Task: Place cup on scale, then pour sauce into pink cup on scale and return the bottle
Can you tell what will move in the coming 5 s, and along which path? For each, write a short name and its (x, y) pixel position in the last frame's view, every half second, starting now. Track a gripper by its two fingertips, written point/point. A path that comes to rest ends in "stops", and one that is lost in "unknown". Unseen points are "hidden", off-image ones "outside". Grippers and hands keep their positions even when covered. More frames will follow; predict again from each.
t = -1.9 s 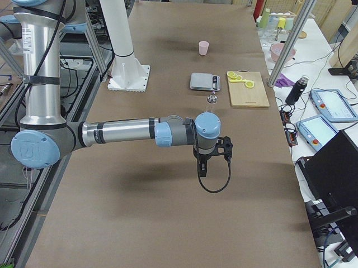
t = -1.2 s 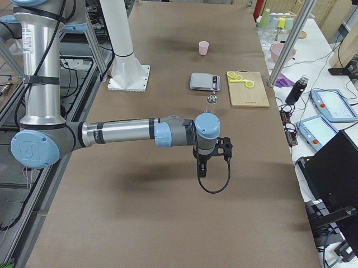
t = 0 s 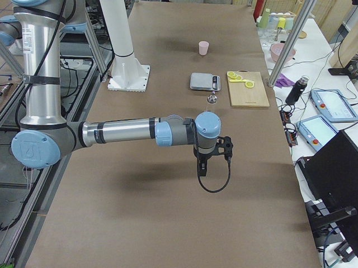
robot's left gripper: outside outside outside outside outside outside/(205, 1) (203, 15)/(205, 19) (203, 32)/(206, 37) (203, 40)/(205, 45) (202, 44)/(203, 47) (202, 45)/(202, 45)

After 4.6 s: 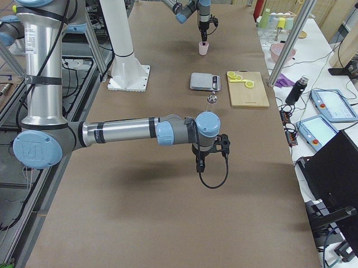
pink cup: (204, 48) (207, 45) (210, 43) (209, 53) (207, 63) (206, 72) (205, 74) (205, 74) (205, 74) hidden hidden
robot's left gripper: (202, 45)/(203, 47) (203, 43)/(203, 43) (208, 41)/(208, 41) (204, 52)/(205, 52) (205, 67)/(205, 67) (203, 70)/(203, 70) (202, 71)/(202, 71) (199, 65)/(205, 70) (196, 48)/(201, 54) (196, 44)/(202, 50) (198, 41)/(203, 47)
robot's right gripper: (198, 150)/(199, 168) (198, 150)/(199, 168) (198, 149)/(199, 167) (198, 148)/(199, 166) (199, 147)/(200, 165) (199, 146)/(200, 165) (199, 146)/(200, 164) (200, 145)/(201, 163) (203, 126)/(208, 143) (201, 100)/(208, 115) (204, 80)/(212, 93)

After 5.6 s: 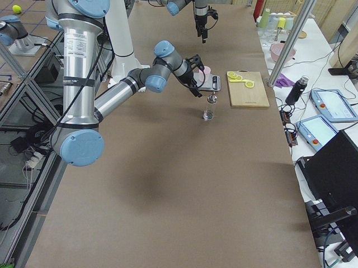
glass sauce bottle with metal spout: (210, 108) (210, 108) (210, 108) (210, 108) (210, 108) (210, 108) (210, 108) (210, 108) (213, 108) (217, 105) (217, 95)
robot's left gripper: (199, 39)/(203, 45) (199, 39)/(203, 44) (199, 39)/(204, 45) (199, 39)/(204, 45) (200, 39)/(204, 45) (200, 39)/(204, 45) (200, 39)/(204, 45) (200, 39)/(205, 45) (200, 39)/(204, 45) (200, 39)/(205, 45) (205, 34)/(209, 40)
robot's right gripper: (196, 85)/(201, 96) (190, 88)/(195, 97) (193, 94)/(197, 103) (196, 101)/(200, 111) (201, 101)/(205, 110) (205, 103)/(210, 112) (209, 103)/(213, 112) (210, 105)/(214, 114) (211, 108)/(214, 115) (220, 105)/(224, 111) (226, 98)/(232, 101)

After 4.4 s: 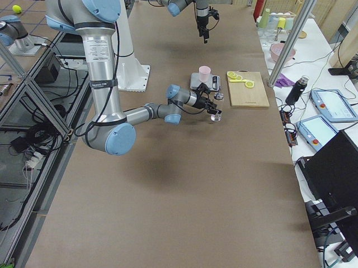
glass sauce bottle with metal spout: (218, 107) (217, 98) (216, 88) (215, 81) (213, 81) stops
robot's left gripper: (200, 39)/(205, 45) (203, 36)/(207, 43) (209, 29)/(211, 36) (211, 23)/(212, 30) stops
robot's right gripper: (216, 107)/(220, 113) (225, 100)/(231, 103) (223, 93)/(229, 93) (214, 86)/(218, 84) (212, 84)/(215, 79) (215, 84)/(218, 77) (216, 85)/(219, 77) (217, 84)/(219, 75) stops

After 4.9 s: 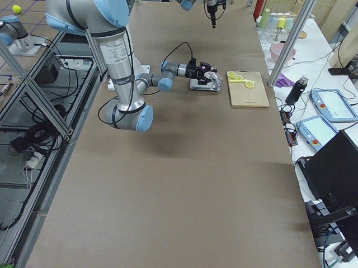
glass sauce bottle with metal spout: (212, 78) (215, 82) (219, 86) (222, 90) (223, 100) (224, 110) (224, 118) stops
robot's right gripper: (216, 81)/(217, 73) (215, 83)/(217, 77) (217, 87)/(220, 84) (223, 93)/(226, 95) (223, 103)/(226, 109) (225, 109)/(227, 117) (224, 118)/(226, 125) (224, 117)/(226, 126) (221, 116)/(224, 127) (208, 113)/(210, 125) (208, 112)/(210, 125)

